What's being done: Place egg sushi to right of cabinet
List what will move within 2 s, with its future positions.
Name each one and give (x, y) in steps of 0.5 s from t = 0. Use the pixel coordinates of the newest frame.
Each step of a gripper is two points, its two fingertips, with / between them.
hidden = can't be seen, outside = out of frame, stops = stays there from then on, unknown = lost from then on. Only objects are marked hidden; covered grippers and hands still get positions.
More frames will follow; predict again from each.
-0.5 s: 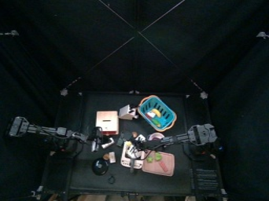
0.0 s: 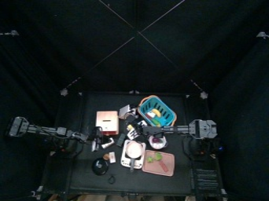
robot's right gripper: (128, 134)/(134, 129) (131, 131)/(136, 126) (134, 131)/(139, 126) (131, 131)/(135, 127) (129, 132)/(134, 127)

